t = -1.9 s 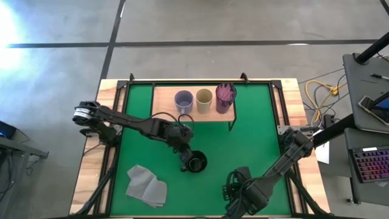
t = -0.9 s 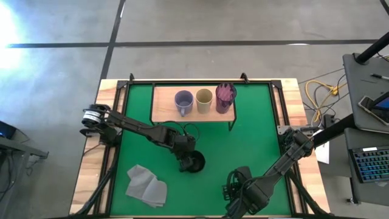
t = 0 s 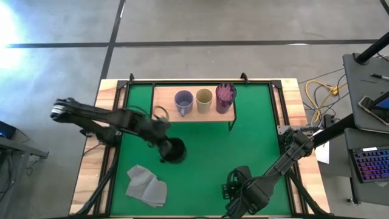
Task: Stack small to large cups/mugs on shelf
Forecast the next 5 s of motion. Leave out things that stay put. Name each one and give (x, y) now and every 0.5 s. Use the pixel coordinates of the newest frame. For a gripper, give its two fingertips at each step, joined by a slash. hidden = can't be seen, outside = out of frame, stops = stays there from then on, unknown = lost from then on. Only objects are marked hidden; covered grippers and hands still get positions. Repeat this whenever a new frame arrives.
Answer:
black mug: (173, 151) (163, 124) (161, 105) (160, 100) (161, 100) (163, 100) (162, 99) (164, 101) (166, 102) stops
robot's left gripper: (171, 142)/(171, 142) (152, 115)/(153, 115) (149, 98)/(149, 98) (150, 98)/(151, 98) (149, 97)/(149, 96) (153, 100)/(154, 100) (152, 98)/(153, 98) (153, 100)/(154, 99) (156, 102)/(157, 102) stops
robot's right gripper: (237, 186)/(245, 185) (227, 174)/(235, 173) (223, 166)/(230, 165) (220, 159)/(228, 159) (225, 143)/(233, 140) (242, 130)/(248, 125) stops

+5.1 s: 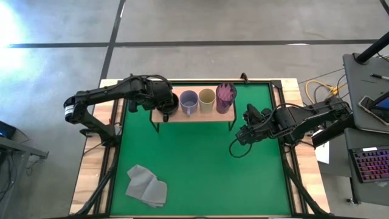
robot's left gripper: (157, 104)/(158, 104) (155, 103)/(160, 102) (155, 105)/(160, 104) (179, 126)/(180, 129) (182, 163)/(177, 170) (168, 139)/(163, 144) (146, 125)/(143, 129) (145, 135)/(142, 139) (152, 142)/(150, 145) (155, 144)/(154, 147) (156, 145)/(154, 148)
robot's right gripper: (241, 128)/(246, 124) (241, 128)/(246, 124) (241, 128)/(246, 123) (239, 134)/(244, 129) (235, 158)/(233, 148) (251, 159)/(244, 151) (260, 130)/(257, 123) (260, 147)/(255, 140) (257, 149)/(252, 143) (254, 152)/(250, 145) (253, 152)/(249, 146)

